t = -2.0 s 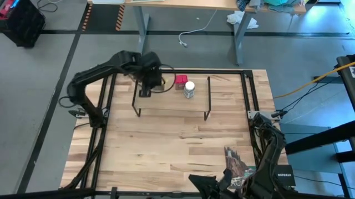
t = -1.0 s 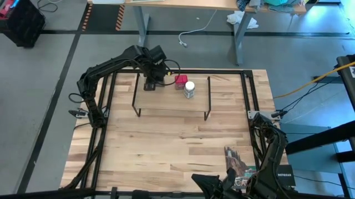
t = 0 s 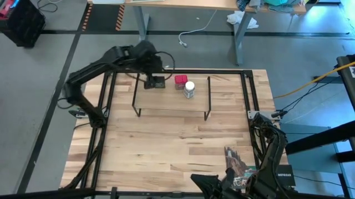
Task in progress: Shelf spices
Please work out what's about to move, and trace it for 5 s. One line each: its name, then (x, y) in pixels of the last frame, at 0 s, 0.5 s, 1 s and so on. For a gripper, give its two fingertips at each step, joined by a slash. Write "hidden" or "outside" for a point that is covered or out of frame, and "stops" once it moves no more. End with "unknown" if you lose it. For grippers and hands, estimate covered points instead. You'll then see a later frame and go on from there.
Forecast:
robot's left gripper: (161, 68)/(161, 78) (162, 84)/(160, 97) (155, 103)/(153, 114) (142, 115)/(141, 127) (136, 131)/(134, 143) (147, 144)/(146, 156) (165, 155)/(164, 166) (174, 150)/(174, 160) (179, 120)/(181, 129) (183, 94)/(185, 101) (185, 93)/(186, 97)
robot's right gripper: (191, 174)/(191, 174) (176, 141)/(176, 141) (181, 117)/(181, 117) (175, 88)/(175, 88) (209, 48)/(209, 48) (220, 34)/(220, 34) (211, 49)/(211, 49) (184, 68)/(184, 68) (223, 75)/(223, 75) (241, 80)/(241, 80) (239, 80)/(239, 80)

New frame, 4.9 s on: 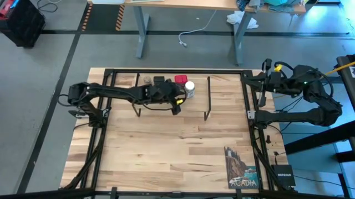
red-lidded spice container: (181, 82) (181, 82) (184, 82) (188, 81) stops
white-capped spice bottle: (189, 90) (192, 89) (196, 87) (200, 85) (200, 84) (200, 84) (200, 84) (200, 84) (200, 83) stops
robot's left gripper: (185, 94)/(186, 98) (188, 94)/(189, 96) (192, 92)/(193, 93) (198, 91)/(199, 93) (199, 90)/(200, 91) (203, 96)/(204, 98) (180, 95)/(181, 98) (170, 95)/(171, 97) stops
robot's right gripper: (239, 80)/(239, 80) (239, 80)/(239, 80) (239, 81)/(239, 81) (239, 82)/(239, 82) (238, 84)/(238, 84) (221, 90)/(221, 90) (196, 97)/(196, 97) (195, 92)/(195, 92) (199, 89)/(199, 89) (201, 88)/(201, 88) (195, 92)/(195, 92)

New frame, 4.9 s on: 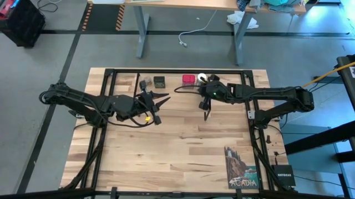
robot's left gripper: (169, 94)/(170, 97) (160, 93)/(161, 96) (121, 80)/(121, 83) (126, 95)/(126, 97) (138, 107)/(138, 110) (141, 111)/(141, 111) (143, 110)/(143, 110) (142, 110)/(142, 110) (137, 108)/(137, 108) stops
robot's right gripper: (199, 90)/(199, 90) (189, 104)/(189, 104) (238, 89)/(238, 89) (231, 100)/(231, 100) (219, 114)/(219, 114) (217, 119)/(217, 119) (216, 115)/(216, 115) (216, 109)/(216, 109) (218, 105)/(218, 105) (219, 106)/(219, 106) (221, 101)/(221, 101)

